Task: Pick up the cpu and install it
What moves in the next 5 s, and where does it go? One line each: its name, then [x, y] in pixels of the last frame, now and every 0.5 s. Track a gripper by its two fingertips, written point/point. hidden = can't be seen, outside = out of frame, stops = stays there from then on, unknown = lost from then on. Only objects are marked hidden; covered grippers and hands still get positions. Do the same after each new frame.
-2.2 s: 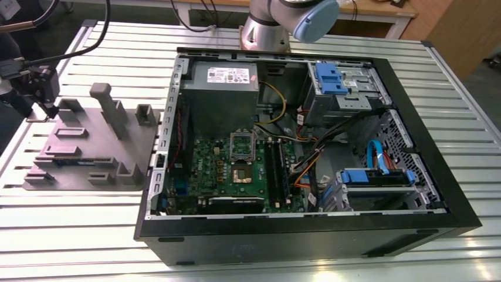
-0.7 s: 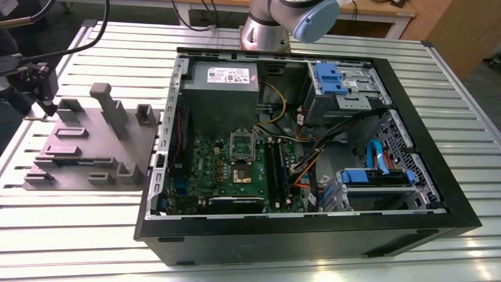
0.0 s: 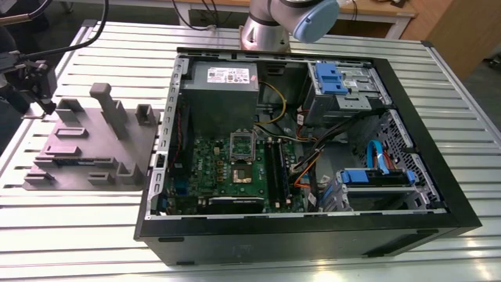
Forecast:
square CPU chip: [34, 115] [32, 115] [32, 114] [31, 114] [31, 114] [31, 113] [30, 112] [29, 111] [28, 110] stops

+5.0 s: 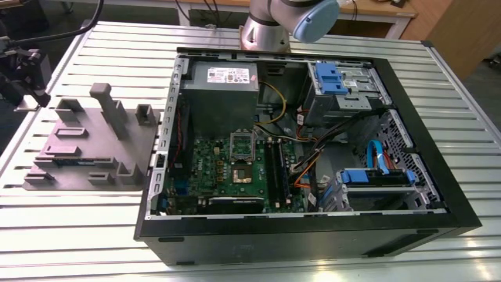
square CPU chip: [26, 108] [26, 108] [26, 107] [25, 107] [23, 105] [22, 103] [20, 100] [18, 98] [15, 94] [13, 91] [10, 88]
gripper: [48, 108]/[26, 108] [48, 107]/[25, 107] [47, 107]/[25, 107] [47, 107]/[24, 106] [46, 105]/[23, 105] [45, 104]/[22, 103] [42, 101]/[19, 101] [40, 98]/[16, 98] [37, 95]/[14, 95] [35, 92]/[11, 92] [33, 89]/[8, 89]

